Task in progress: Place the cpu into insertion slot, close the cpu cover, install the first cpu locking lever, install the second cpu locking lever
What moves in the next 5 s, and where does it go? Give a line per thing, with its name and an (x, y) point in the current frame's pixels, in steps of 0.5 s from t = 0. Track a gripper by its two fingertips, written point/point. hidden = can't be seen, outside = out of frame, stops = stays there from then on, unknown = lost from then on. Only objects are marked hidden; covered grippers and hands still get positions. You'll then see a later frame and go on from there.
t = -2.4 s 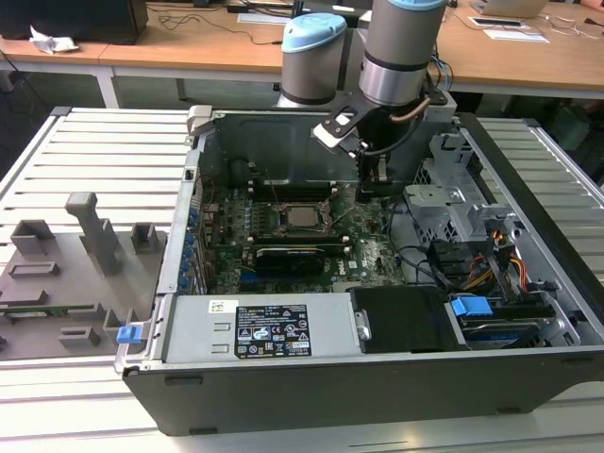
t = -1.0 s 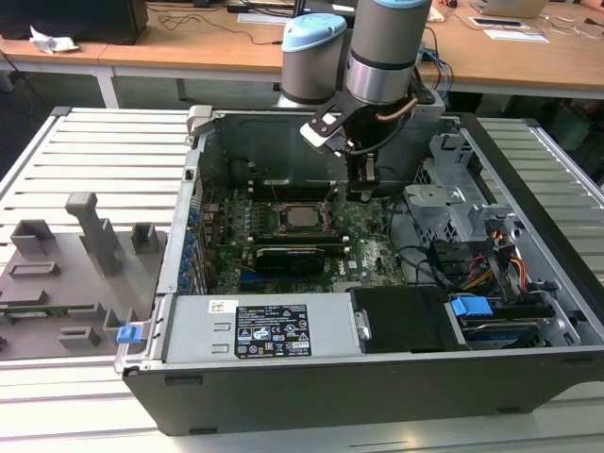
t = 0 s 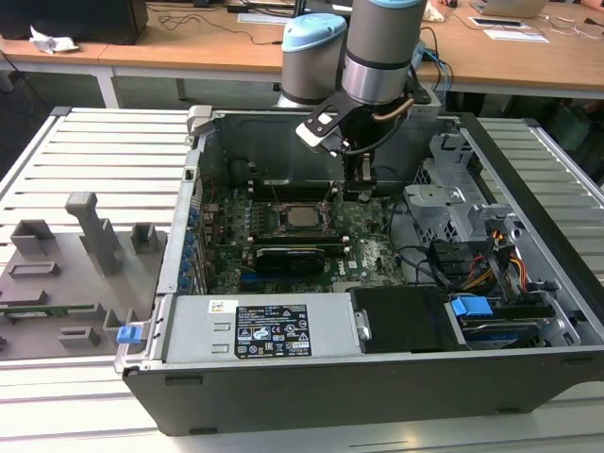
metal CPU socket cover: (326, 210) (326, 210) (325, 209) (324, 209) (319, 210) (315, 212) (311, 214) (307, 216) stops
metal CPU locking lever: (335, 214) (334, 214) (333, 214) (332, 214) (330, 214) (328, 215) (326, 215) (324, 215) (320, 217) (315, 220) (310, 223)
gripper: (350, 200)/(350, 200) (349, 200)/(349, 200) (348, 200)/(348, 200) (345, 201)/(345, 200) (343, 201)/(343, 200) (341, 201)/(341, 200) (335, 201)/(335, 200) (328, 203)/(328, 203) (319, 205)/(319, 204) (308, 205)/(308, 204) (304, 205)/(304, 204)

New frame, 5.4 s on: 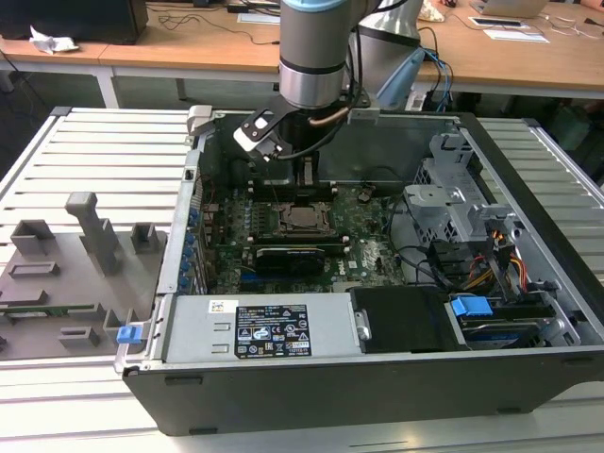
gripper: (302, 205)/(302, 204) (303, 200)/(303, 200) (303, 193)/(303, 193) stops

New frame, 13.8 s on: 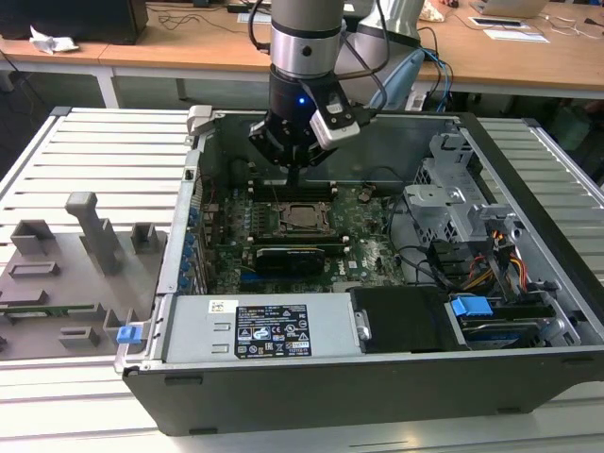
gripper: (293, 187)/(293, 187) (289, 187)/(288, 187) (286, 189)/(285, 189) (276, 192)/(276, 192) (269, 192)/(268, 192) (263, 188)/(263, 188) (262, 185)/(261, 185) (263, 183)/(263, 183) stops

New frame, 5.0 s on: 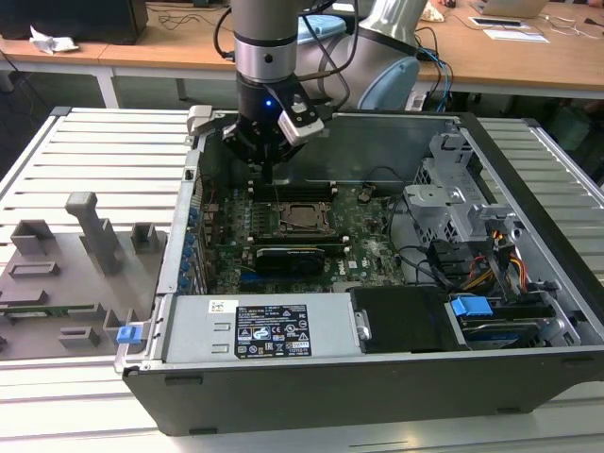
metal CPU locking lever: (276, 190) (277, 190) (278, 190) (280, 190) (282, 190) (284, 190) (290, 192) (296, 194) stops
gripper: (268, 183)/(268, 183) (270, 183)/(269, 183) (271, 183)/(270, 183) (272, 183)/(272, 183) (275, 183)/(274, 183) (280, 183)/(280, 183) (284, 184)/(284, 184) stops

